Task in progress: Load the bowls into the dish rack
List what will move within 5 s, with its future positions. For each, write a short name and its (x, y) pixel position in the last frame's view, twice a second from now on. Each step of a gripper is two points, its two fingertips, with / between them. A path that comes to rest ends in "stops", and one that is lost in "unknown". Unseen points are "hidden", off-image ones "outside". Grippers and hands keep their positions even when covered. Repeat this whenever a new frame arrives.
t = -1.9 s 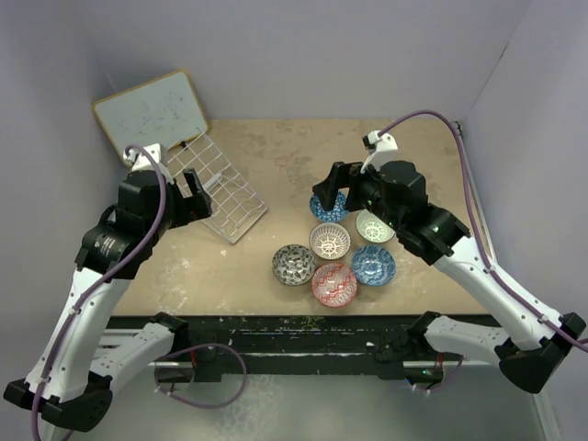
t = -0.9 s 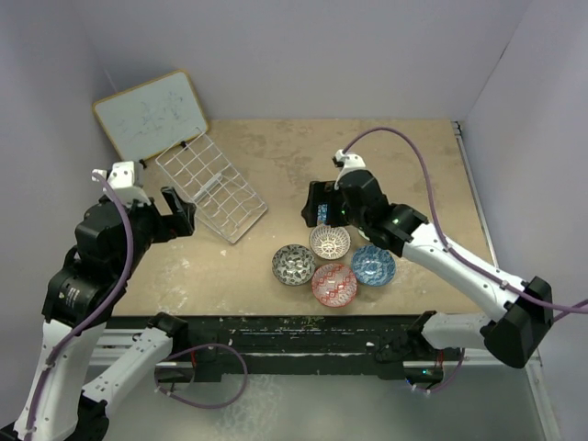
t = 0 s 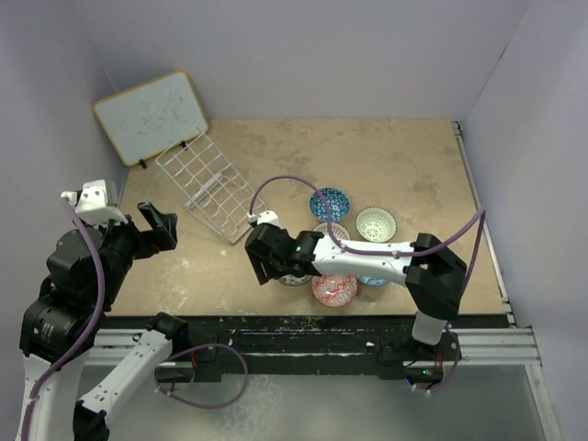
pink bowl with black leaf-patterned interior: (294, 265) (294, 265) (294, 265) (291, 259) (262, 224) (247, 201) (241, 197) (236, 196) (232, 196) stops
robot's left gripper: (134, 222)/(174, 215) (133, 228)/(172, 220) (130, 231)/(169, 223) (128, 231)/(168, 223) (123, 226)/(163, 218) (121, 226)/(161, 217) (119, 229)/(160, 221) (120, 234)/(161, 227) (120, 236)/(161, 230) (119, 241)/(160, 235) (119, 243)/(160, 238)
robot's right gripper: (261, 273)/(281, 264) (272, 276)/(285, 269) (279, 273)/(282, 271) (272, 265)/(272, 265) (239, 220)/(239, 220) (238, 201)/(238, 201) (233, 191)/(234, 191) (229, 185)/(229, 185) stops

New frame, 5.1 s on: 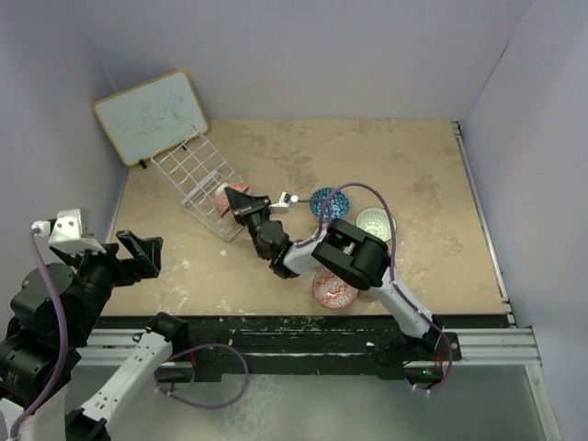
pink bowl with black leaf-patterned interior: (230, 198) (233, 189) stops
robot's right gripper: (227, 188)/(227, 189) (231, 179)/(231, 179) (230, 178)/(230, 178) (230, 180)/(230, 180) (228, 182)/(229, 183) (233, 185)/(240, 195) (234, 177)/(241, 188) (237, 188)/(248, 201) (242, 197)/(256, 209) (250, 207)/(279, 211) (292, 237)/(322, 230)

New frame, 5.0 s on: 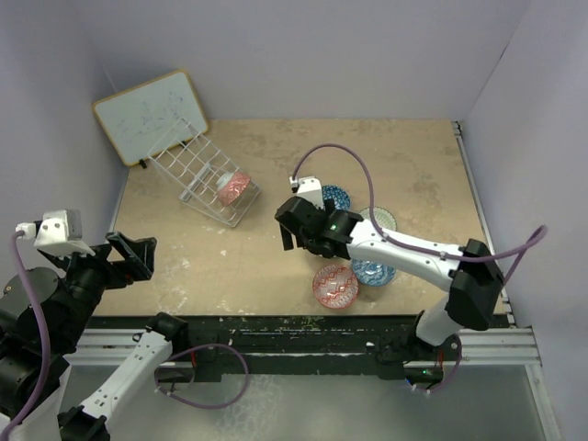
white bowl with brown lattice pattern: hidden (328, 239) (328, 239) (328, 239) (328, 239) (327, 236) (271, 194) (225, 163) (216, 156) (217, 156) (218, 168)
robot's left gripper: (112, 244)/(153, 239) (109, 247)/(151, 241) (109, 248)/(151, 241) (109, 248)/(151, 241) (107, 250)/(149, 244) (104, 256)/(146, 249) (96, 256)/(139, 249) (90, 255)/(133, 248) (89, 258)/(132, 251) (90, 260)/(134, 253) (93, 260)/(137, 253)
robot's right gripper: (292, 235)/(322, 229) (299, 248)/(320, 240) (305, 246)/(315, 241) (308, 243)/(314, 241) (310, 243)/(314, 241) (312, 241)/(312, 241) (265, 196)/(265, 196) (213, 162)/(213, 162) (215, 152)/(215, 153) (224, 152)/(224, 152) (225, 161)/(225, 161)

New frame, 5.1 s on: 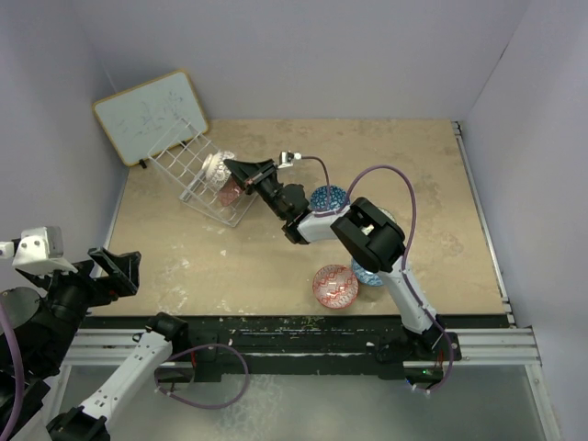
robot's right gripper: (225, 161)/(225, 161) (223, 168)/(223, 168) (224, 167)/(224, 172) (225, 166)/(226, 174) (223, 169)/(226, 179) (221, 170)/(227, 181) (221, 170)/(229, 181) (223, 171)/(231, 182) (229, 172)/(237, 183) (255, 176)/(276, 183) (302, 241)/(336, 238)

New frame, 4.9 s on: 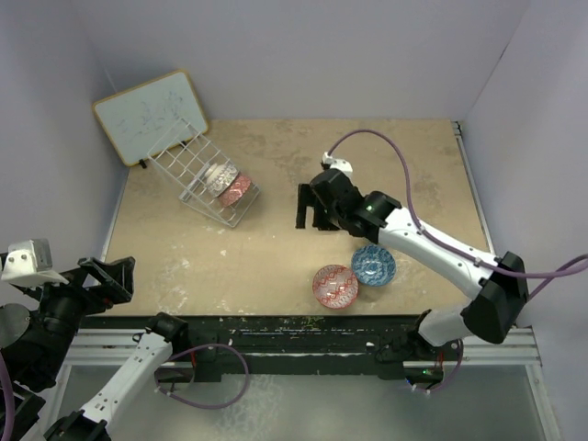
red-patterned bowl with pale exterior: (335, 286) (335, 286) (335, 286) (337, 286) (323, 270) (254, 206) (201, 162) (201, 156) (207, 157) (207, 161) (206, 166)
robot's left gripper: (88, 266)/(131, 258) (92, 263)/(134, 256) (95, 265)/(137, 257) (98, 266)/(140, 259) (94, 270)/(135, 262) (78, 270)/(120, 261) (78, 271)/(121, 263) stops
robot's right gripper: (298, 219)/(331, 219) (300, 290)/(326, 282) (311, 296)/(324, 292) (315, 296)/(322, 293) (312, 286)/(312, 285) (252, 214)/(252, 214) (201, 158)/(202, 158) (207, 143)/(207, 143) (211, 142)/(211, 143) (209, 156)/(209, 156) (208, 158)/(208, 158)

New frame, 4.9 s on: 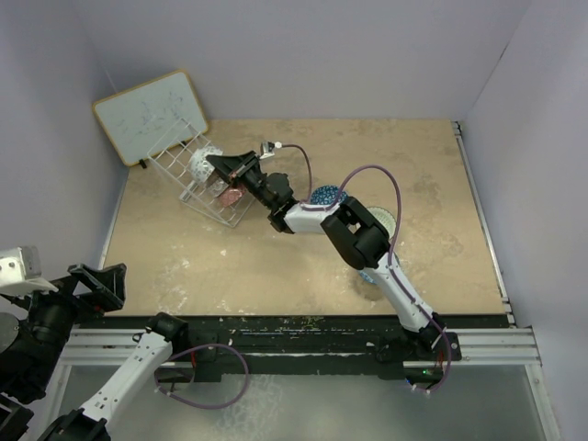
robot's right gripper: (208, 157)/(208, 158) (209, 159)/(209, 159) (210, 161)/(210, 163) (212, 163)/(213, 168) (217, 167)/(219, 172) (229, 177)/(231, 182) (254, 171)/(269, 181) (285, 192)/(315, 190) (308, 209)/(329, 205) (317, 211)/(324, 208) (310, 204)/(310, 204)

